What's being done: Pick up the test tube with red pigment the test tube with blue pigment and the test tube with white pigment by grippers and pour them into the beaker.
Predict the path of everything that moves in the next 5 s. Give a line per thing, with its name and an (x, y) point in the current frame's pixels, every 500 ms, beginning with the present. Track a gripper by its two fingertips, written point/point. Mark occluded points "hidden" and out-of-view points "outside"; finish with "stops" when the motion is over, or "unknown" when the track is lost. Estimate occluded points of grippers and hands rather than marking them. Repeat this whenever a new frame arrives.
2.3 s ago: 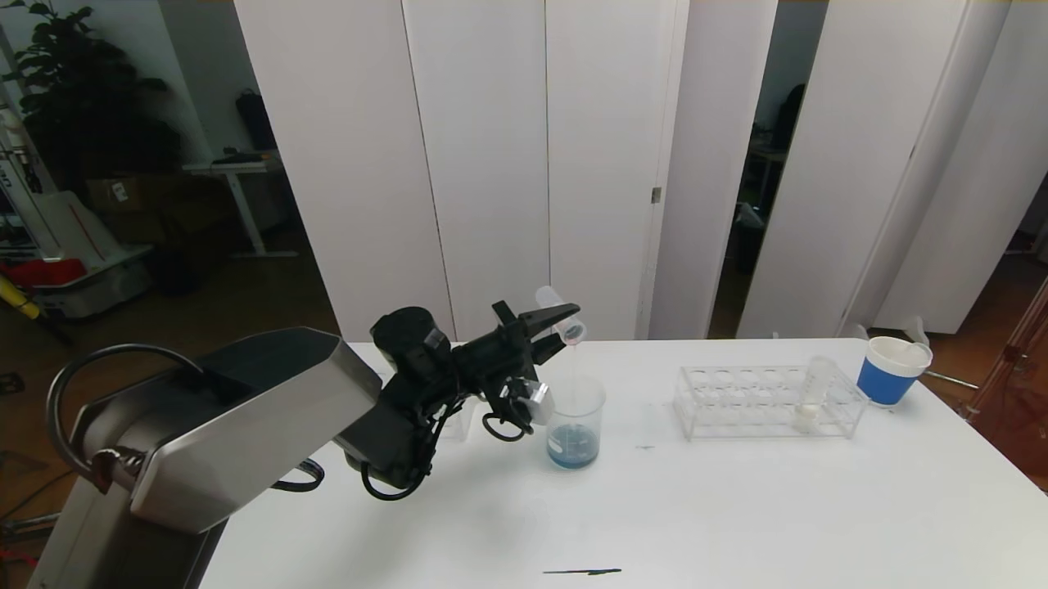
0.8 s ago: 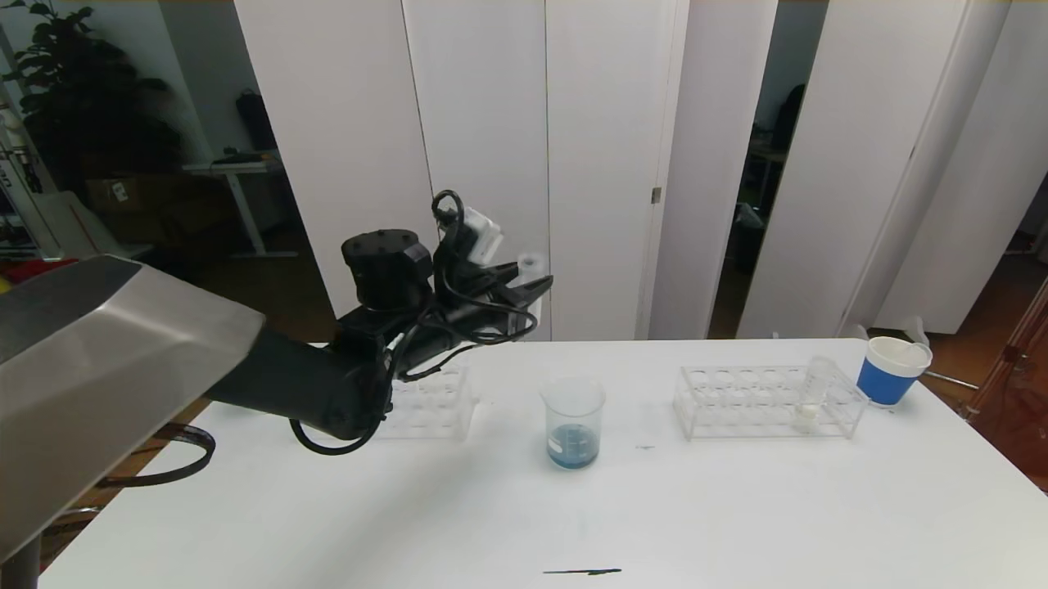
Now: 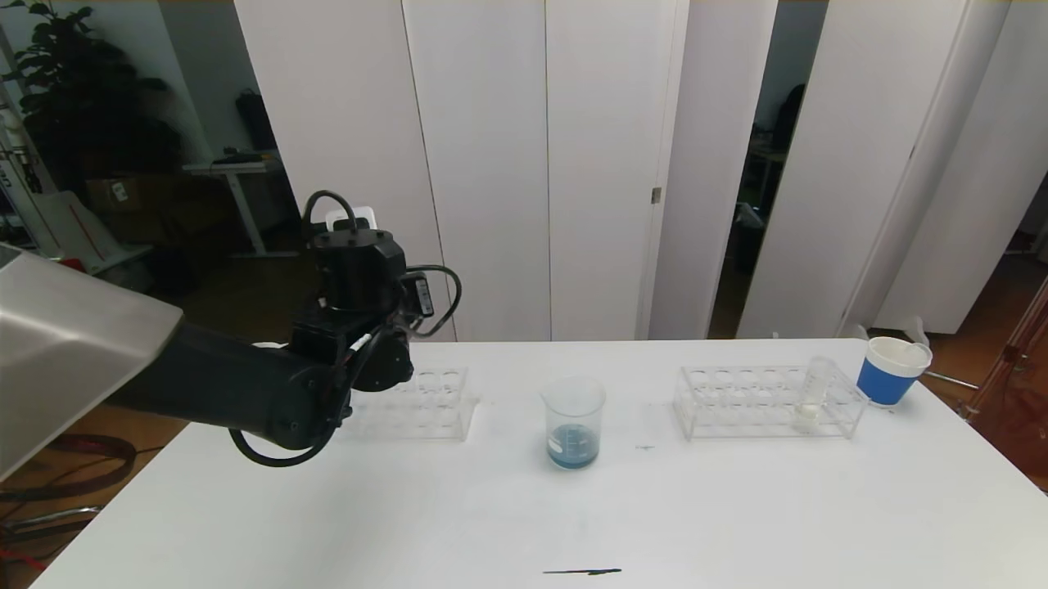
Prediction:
clear test tube with red pigment residue: hidden hidden hidden (216, 293) (225, 318) (233, 340) (234, 348) (236, 355) stops
left gripper: (387, 291)/(419, 291) (327, 284)/(363, 283) (267, 278)/(306, 275) (228, 282)/(268, 278) (230, 308)/(268, 304) (229, 328)/(269, 322) (219, 321)/(271, 314) (208, 315)/(273, 306) (153, 280)/(244, 264) (72, 317)/(168, 293) (0, 412)/(79, 381)

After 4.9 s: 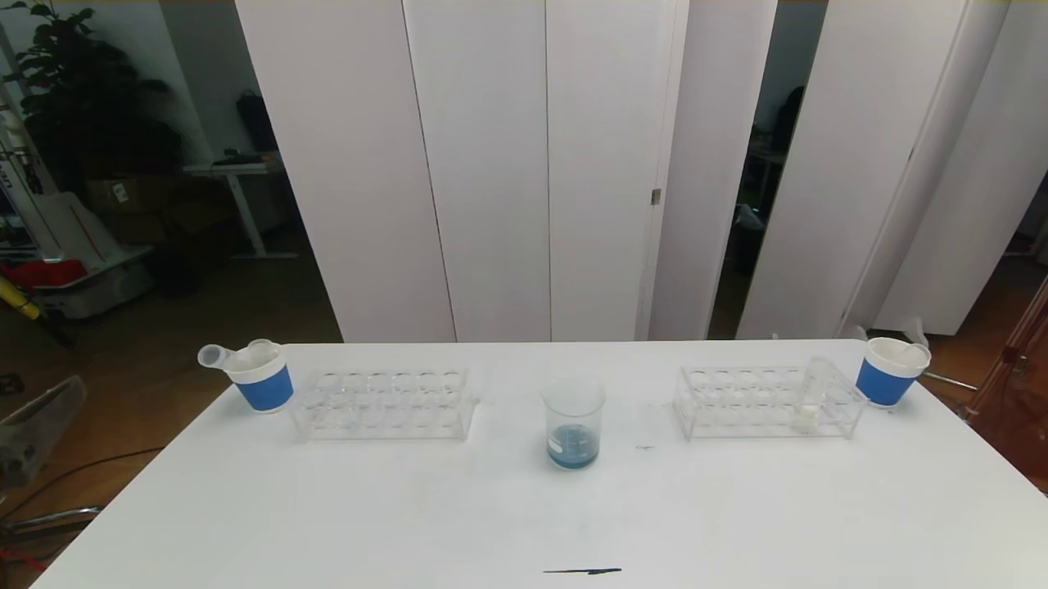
right gripper: outside outside outside outside outside outside outside outside outside (903, 290)/(995, 296) (847, 373)/(926, 376)

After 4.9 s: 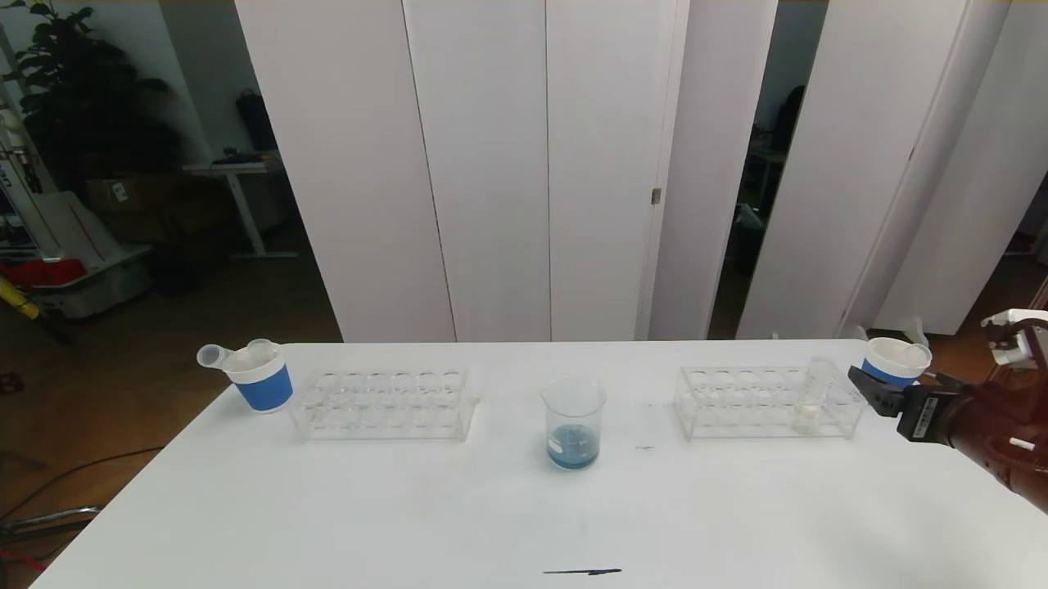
test tube with white pigment: (812, 394) (812, 394) (812, 394) (812, 394) (812, 394) (812, 394) (811, 394) (811, 388) (817, 342) (794, 293) (771, 244)
right gripper: (850, 371)/(928, 375) (831, 385)/(910, 387) (809, 372)/(884, 373) (781, 373)/(855, 370) (775, 371)/(847, 368) (793, 373)/(828, 373) (792, 373)/(824, 373) (794, 367)/(826, 367) (799, 321)/(833, 322) (774, 272)/(808, 273) (749, 224)/(782, 223)

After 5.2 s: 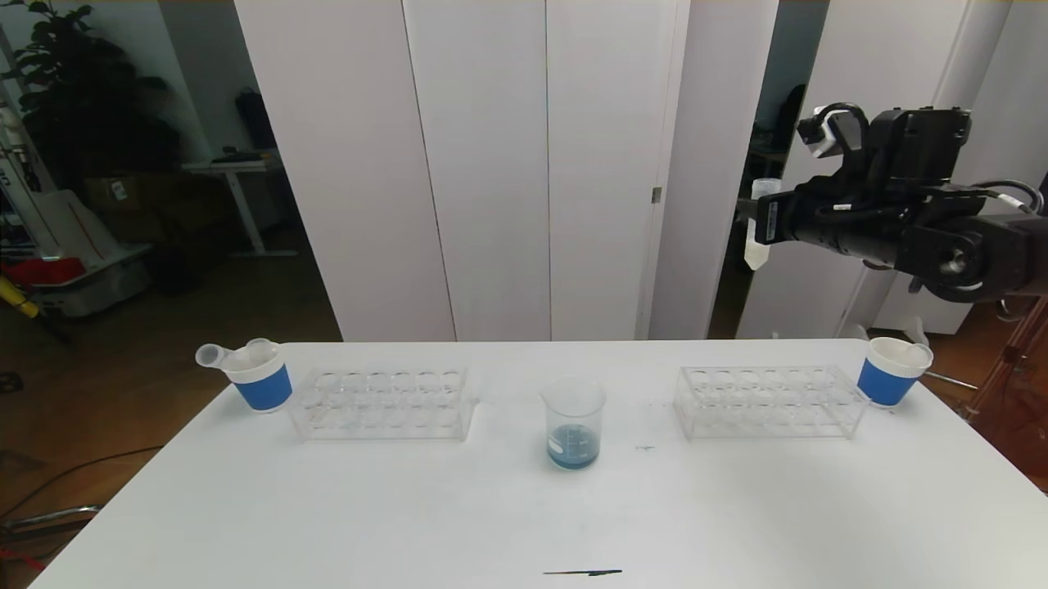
test tube with white pigment: (761, 224) (706, 243) (667, 263) (644, 278) (620, 286) (601, 294) (592, 299) (589, 299) (588, 299) (587, 299) (584, 289)
right gripper: (739, 205)/(771, 203) (680, 230)/(714, 222) (637, 253)/(670, 238) (610, 273)/(638, 252) (587, 286)/(605, 259) (571, 299)/(580, 271) (565, 310)/(571, 283) (565, 313)/(569, 287) (565, 313)/(568, 288) (565, 313)/(567, 289) (561, 303)/(564, 282)

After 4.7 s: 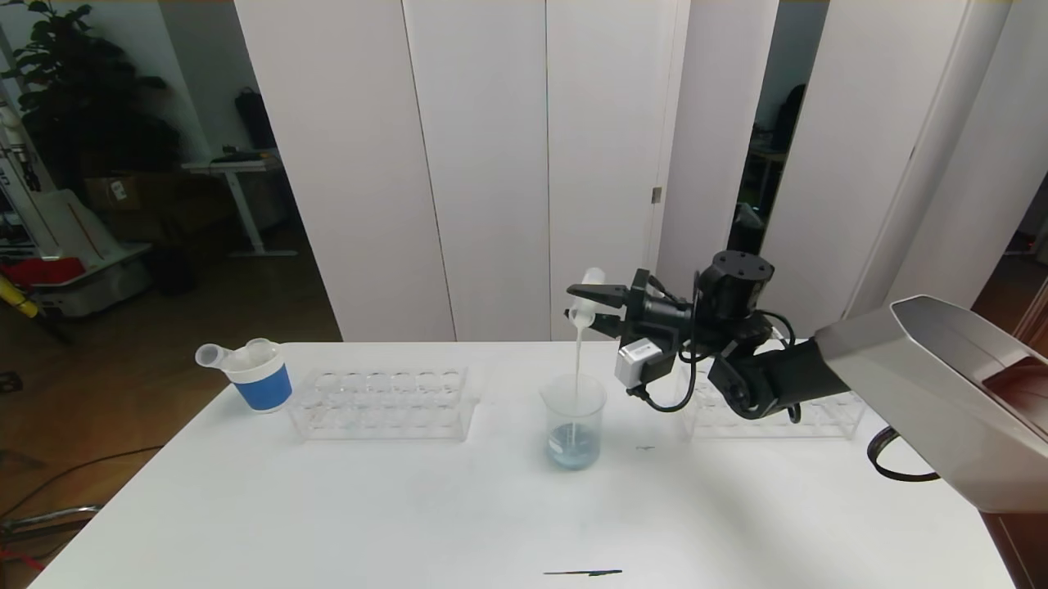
test tube with white pigment: (586, 299) (581, 283) (577, 270) (597, 248) (660, 218) (742, 252) (893, 262) (999, 267) (966, 293) (900, 324) (906, 332)
right gripper: (565, 313)/(567, 290) (559, 298)/(562, 277) (554, 285)/(557, 263) (572, 256)/(582, 235) (637, 208)/(661, 193) (723, 229)/(755, 228) (879, 236)/(912, 243) (989, 241)/(1023, 249) (956, 269)/(989, 276) (890, 302)/(922, 309) (883, 310)/(916, 316)

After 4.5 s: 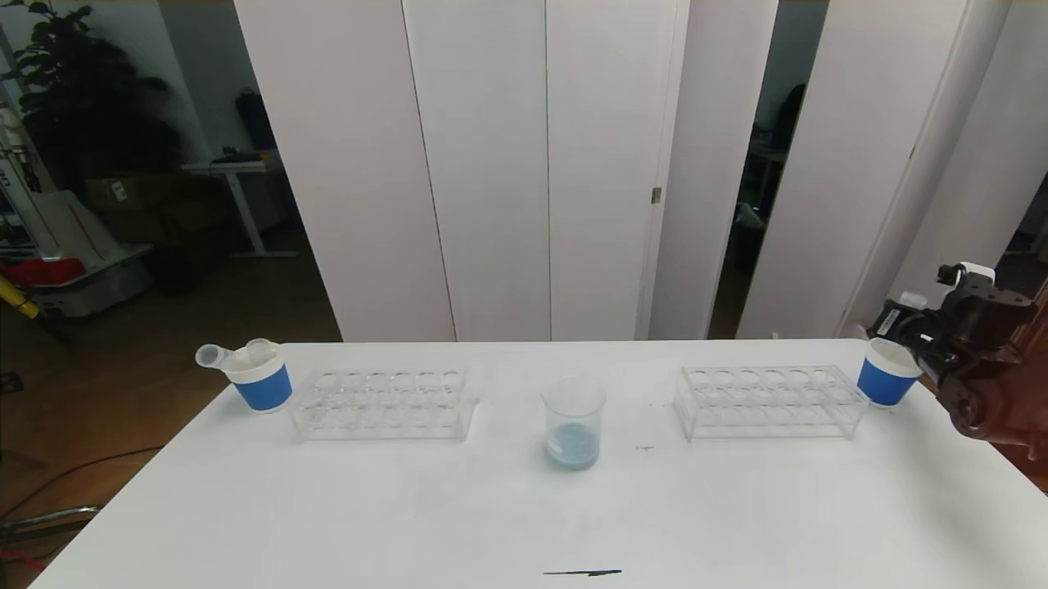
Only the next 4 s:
test tube with white pigment: (896, 326) (906, 333) (917, 340) (912, 340) stops
right gripper: (886, 304)/(917, 311) (883, 311)/(916, 317) (879, 317)/(915, 322) (866, 311)/(921, 317) (860, 299)/(933, 306) (897, 249)/(976, 258) (946, 203)/(1033, 211) outside outside

